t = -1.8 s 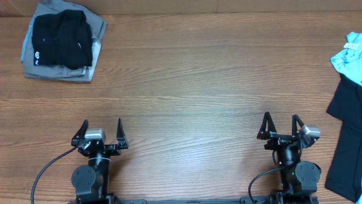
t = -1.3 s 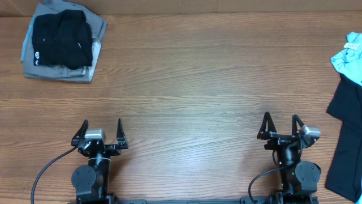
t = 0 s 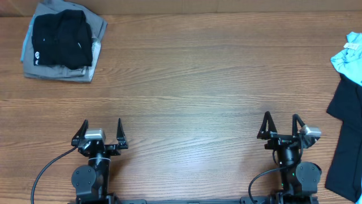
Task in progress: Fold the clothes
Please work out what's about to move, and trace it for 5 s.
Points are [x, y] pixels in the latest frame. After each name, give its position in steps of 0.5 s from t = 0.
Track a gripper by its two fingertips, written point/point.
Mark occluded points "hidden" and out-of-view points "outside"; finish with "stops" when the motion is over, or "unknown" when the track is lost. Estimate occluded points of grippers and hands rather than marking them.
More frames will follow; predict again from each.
light blue t-shirt: [352, 61] [352, 61] [352, 61] hidden hidden hidden hidden hidden [328, 96] [250, 85] [191, 77]
robot's right gripper: [266, 113]/[293, 115] [256, 122]/[271, 110] [290, 64]/[319, 69] [316, 28]/[346, 39] [332, 41]/[360, 50] [333, 60]/[358, 67] [341, 63]/[349, 66] [354, 59]/[355, 59] [353, 16]/[353, 16] [185, 19]/[188, 19] [129, 66]/[152, 61]

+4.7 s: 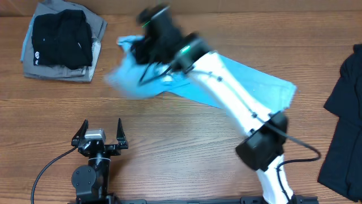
light blue t-shirt: [198, 78] [187, 76] stops
robot's left gripper: [88, 121]/[119, 119] [88, 121]/[119, 119] [88, 121]/[119, 119] [86, 122]/[117, 119] [103, 120]/[130, 121] [93, 118]/[121, 112] [90, 99]/[115, 89] [87, 108]/[107, 94] [81, 107]/[98, 95] [83, 101]/[101, 91] [85, 100]/[101, 91]
robot's right gripper: [127, 57]/[140, 55] [177, 44]/[209, 43] [232, 52]/[264, 60] [267, 57]/[300, 70] [276, 61]/[305, 76] [269, 70]/[294, 85] [267, 75]/[294, 88] stops

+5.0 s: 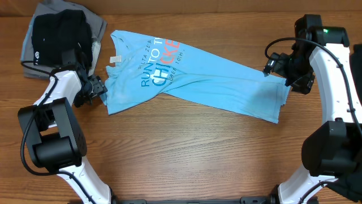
light blue t-shirt: [187, 76] [187, 76] [186, 77] [184, 78] [184, 78] [184, 78] [182, 76] [188, 99] [183, 113] [168, 109] [170, 118]
robot's left gripper: [85, 100]/[101, 91] [102, 94]/[103, 94] [94, 99]/[94, 99] [93, 100]/[93, 100] [92, 100]/[92, 100] [92, 104]/[92, 104] [79, 96]/[80, 96] [59, 101]/[59, 101] [10, 130]/[10, 130] [44, 33]/[44, 33] [90, 58]/[112, 42]
robot's right gripper: [266, 76]/[292, 90] [266, 76]/[292, 89] [269, 66]/[295, 79] [264, 80]/[286, 90] [265, 86]/[280, 92] [276, 91]/[276, 91] [292, 70]/[292, 70] [316, 72]/[316, 72] [339, 80]/[339, 80] [307, 34]/[312, 38] [273, 48]/[297, 65]

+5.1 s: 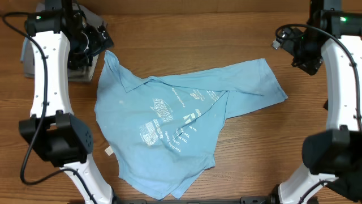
robot's left gripper: [90, 62]/[113, 45] [109, 82]/[133, 75] [178, 127]/[199, 133] [185, 170]/[195, 175] [185, 186]/[195, 191] [185, 186]/[194, 191] [182, 184]/[194, 190] [186, 186]/[186, 186] stops
robot's right gripper: [275, 49]/[299, 66] [285, 55]/[313, 75] [290, 54]/[319, 73] [308, 51]/[336, 73] [309, 48]/[336, 69] [299, 50]/[325, 70] [301, 46]/[326, 65] [293, 51]/[317, 69] [269, 69]/[285, 80] [258, 86]/[270, 94] [254, 90]/[259, 94]

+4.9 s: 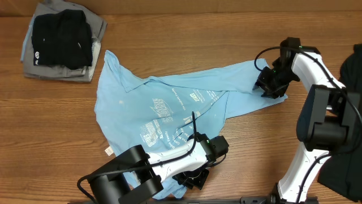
light blue t-shirt: [171, 120] [171, 120] [178, 112] [178, 112] [178, 112] [178, 112] [181, 110] [193, 105] [205, 99] [240, 112] [226, 88]
robot's left gripper: [186, 186]/[186, 186] [186, 185]/[186, 186] [186, 185]/[186, 185] [186, 185]/[186, 185] [186, 185]/[186, 185] [186, 185]/[186, 185] [186, 185]/[186, 186] [188, 162]/[188, 162] [176, 139]/[176, 139] [159, 113]/[159, 113] outside
robot's right gripper: [254, 89]/[261, 95] [254, 76]/[254, 76] [252, 17]/[264, 36] [251, 49]/[268, 65] [242, 59]/[258, 69] [246, 66]/[256, 73] [258, 65]/[258, 65] [271, 50]/[271, 50] [309, 35]/[309, 35] outside outside

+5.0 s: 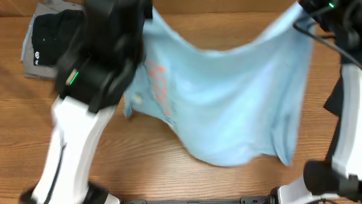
light blue t-shirt: [226, 88] [240, 14] [229, 39] [223, 58] [225, 66] [223, 76] [222, 85] [221, 90] stops
robot's left gripper: outside outside [125, 40]/[125, 40] [152, 78]/[153, 78] [139, 122]/[140, 122] [146, 157]/[146, 157] [149, 171]/[149, 171] [161, 143]/[161, 143] [150, 118]/[150, 118] stops
robot's right gripper: outside outside [320, 56]/[320, 56] [315, 80]/[315, 80] [307, 104]/[307, 104] [322, 121]/[322, 121] [324, 131]/[324, 131] [329, 115]/[331, 116] [318, 112]/[324, 122] [321, 121]/[333, 150] [312, 138]/[318, 157]

